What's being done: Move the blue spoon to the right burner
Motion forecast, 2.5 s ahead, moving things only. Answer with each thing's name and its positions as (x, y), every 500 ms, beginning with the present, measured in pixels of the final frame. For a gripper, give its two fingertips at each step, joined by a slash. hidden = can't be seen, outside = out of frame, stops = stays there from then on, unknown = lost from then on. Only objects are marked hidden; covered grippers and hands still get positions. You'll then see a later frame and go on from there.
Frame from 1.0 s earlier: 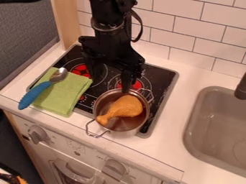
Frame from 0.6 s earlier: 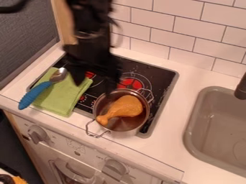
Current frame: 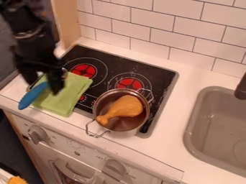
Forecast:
blue-handled metal spoon: (42, 88) (42, 88) (43, 88) (47, 85) (71, 67) (102, 72)
black robot gripper: (30, 84)/(55, 95) (23, 88)/(44, 97) (23, 96)/(40, 103) (29, 99)/(42, 104) (53, 80)/(67, 85) (85, 83)/(100, 88)

